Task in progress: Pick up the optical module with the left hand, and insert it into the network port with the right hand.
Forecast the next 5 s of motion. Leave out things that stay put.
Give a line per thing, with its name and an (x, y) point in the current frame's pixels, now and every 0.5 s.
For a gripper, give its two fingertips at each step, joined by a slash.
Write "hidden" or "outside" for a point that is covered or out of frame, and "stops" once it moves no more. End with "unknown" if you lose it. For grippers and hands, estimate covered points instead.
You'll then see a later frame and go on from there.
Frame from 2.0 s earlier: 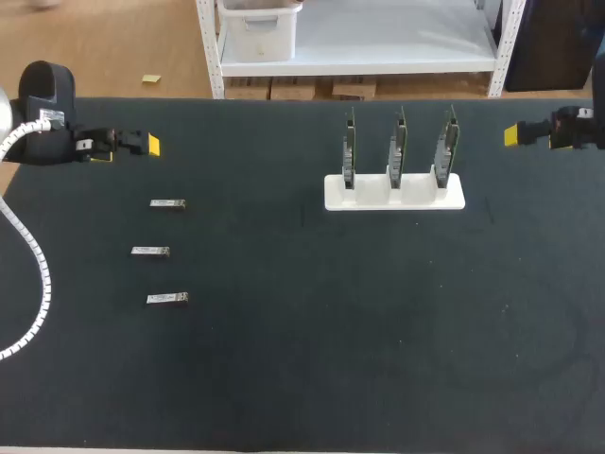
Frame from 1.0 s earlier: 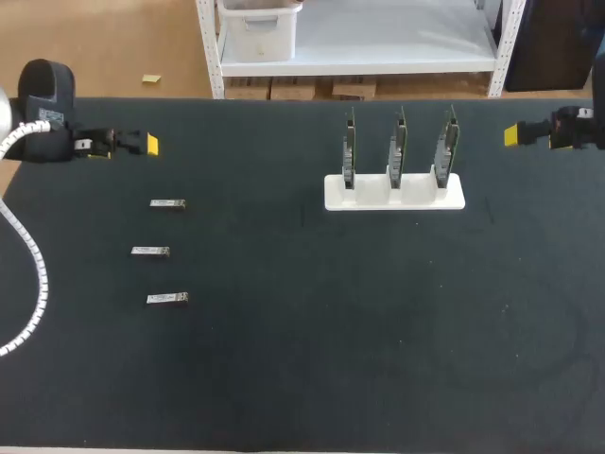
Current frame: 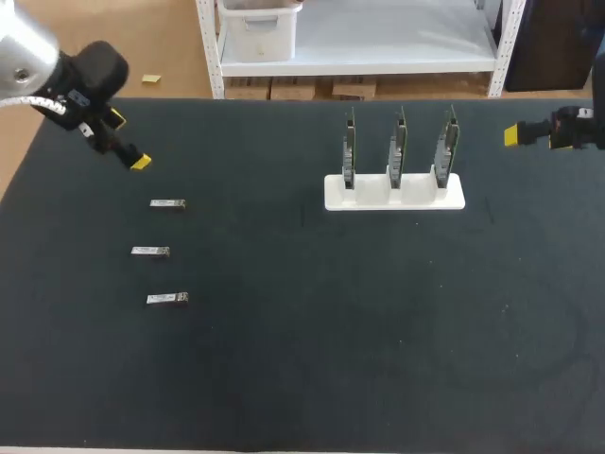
small silver optical module: (167, 203) (167, 203) (167, 203) (167, 203) (167, 203) (168, 203) (172, 189) (184, 141) (210, 67) (249, 57) (296, 63)
robot's left gripper: (120, 127)/(143, 163) (139, 153)/(138, 194) (148, 175)/(144, 213) (156, 184)/(150, 222) (159, 187)/(153, 224) (156, 196)/(154, 216) (157, 202)/(157, 207) (164, 136)/(166, 139) (200, 68)/(203, 71) (247, 71)/(248, 75) (294, 80)/(295, 84)

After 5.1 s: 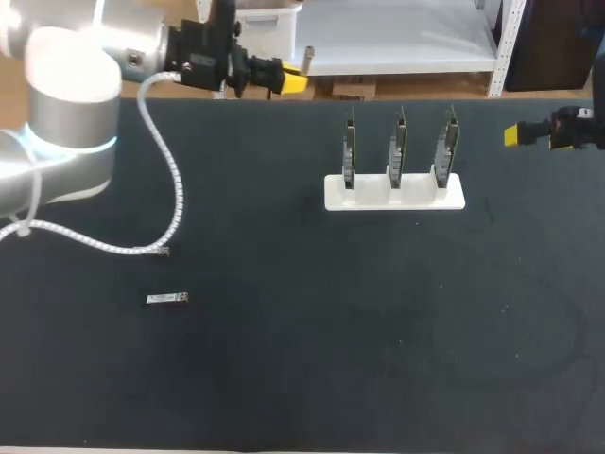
small silver optical module: (305, 64) (326, 67) (347, 69) (352, 78) (356, 86) (361, 95) (359, 94) stops
robot's left gripper: (304, 79)/(305, 83) (344, 82)/(344, 86) (347, 85)/(347, 89) (344, 93)/(344, 97) (351, 103)/(351, 108) (360, 109)/(361, 114) (358, 110)/(358, 115) stops
robot's right gripper: (509, 142)/(551, 145) (509, 142)/(551, 145) (509, 142)/(551, 145) (509, 142)/(551, 145) (509, 142)/(551, 145) (509, 142)/(551, 145) (509, 142)/(551, 145) (509, 142)/(551, 145) (509, 142)/(551, 145) (499, 108)/(538, 95) (447, 89)/(472, 60)

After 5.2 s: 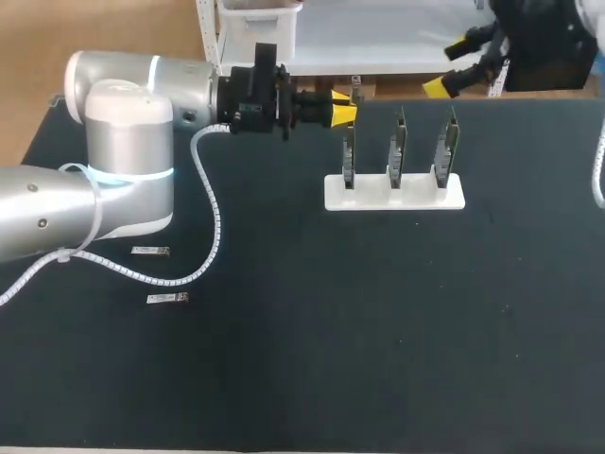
robot's left gripper: (354, 107)/(354, 112) (354, 107)/(354, 112) (354, 107)/(354, 112) (354, 107)/(354, 112) (354, 107)/(354, 112) (354, 107)/(354, 112) (354, 108)/(355, 113) (352, 100)/(355, 122) (342, 96)/(346, 134) (335, 116)/(336, 153) (334, 121)/(334, 156)
robot's right gripper: (427, 92)/(444, 58) (399, 101)/(401, 70) (377, 99)/(373, 71) (365, 99)/(362, 72) (356, 103)/(354, 75) (354, 99)/(352, 77) (355, 90)/(355, 85) (358, 91)/(358, 86) (361, 90)/(361, 85) stops

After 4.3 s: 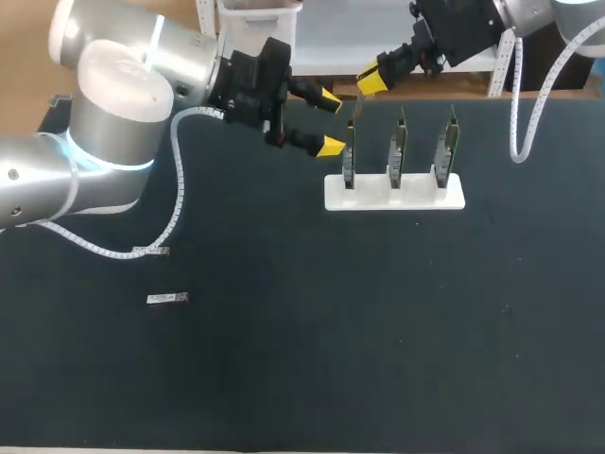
small silver optical module: (360, 98) (361, 99) (362, 99) (363, 100) (364, 100) (364, 101) (358, 102) (353, 103) stops
robot's left gripper: (339, 109)/(341, 147) (333, 120)/(332, 156) (332, 124)/(332, 159) stops
robot's right gripper: (362, 89)/(362, 84) (363, 89)/(362, 85) (361, 89)/(361, 85) (364, 90)/(364, 85) (366, 91)/(366, 87) (366, 93)/(366, 88) (359, 94)/(358, 89) (354, 95)/(354, 90) (350, 97)/(350, 92) stops

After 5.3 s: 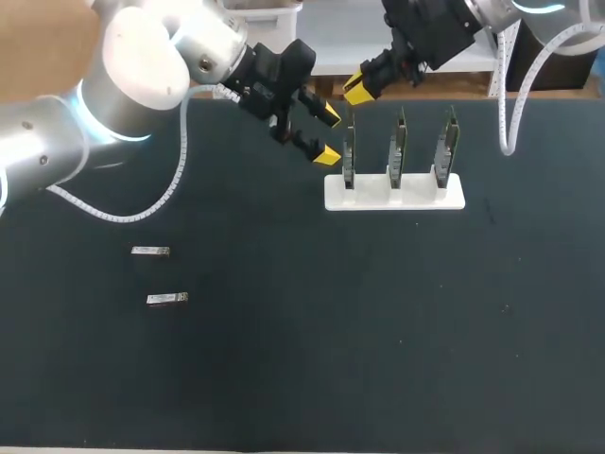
small silver optical module: (351, 106) (352, 108) (351, 108) (350, 106) (351, 109) (351, 114) (350, 117) (350, 126) stops
robot's right gripper: (349, 99)/(348, 94) (350, 101)/(349, 96) (349, 101)/(349, 96) (349, 99)/(348, 94) (350, 103)/(349, 98) (349, 107)/(348, 102) (348, 110)/(347, 104) (345, 108)/(341, 86) (351, 100)/(349, 86) (349, 106)/(349, 106) (348, 112)/(348, 112)

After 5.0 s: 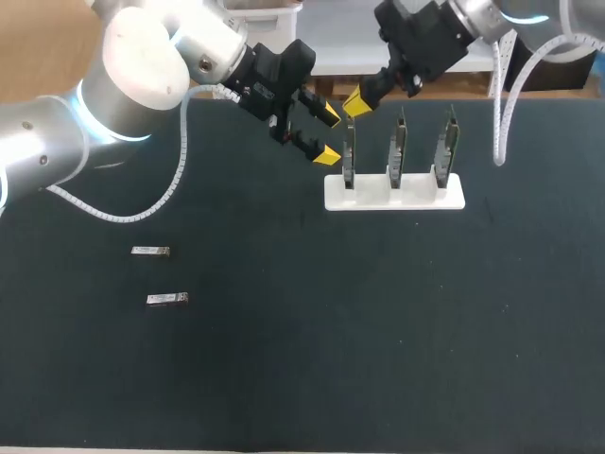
robot's left gripper: (336, 124)/(335, 159) (336, 124)/(335, 159) (336, 124)/(335, 159) (336, 124)/(335, 159) (336, 124)/(335, 159) (336, 124)/(335, 159) (336, 124)/(335, 159) (336, 124)/(335, 159) (336, 124)/(335, 159) (334, 124)/(333, 160) (290, 129)/(287, 167)
robot's right gripper: (348, 112)/(348, 112) (348, 116)/(348, 116) (348, 118)/(348, 118) (348, 114)/(348, 114) (355, 91)/(355, 90) (407, 93)/(407, 92) (422, 107)/(422, 107) (423, 110)/(423, 110) (423, 114)/(421, 107) (426, 125)/(418, 97) (426, 126)/(418, 96)

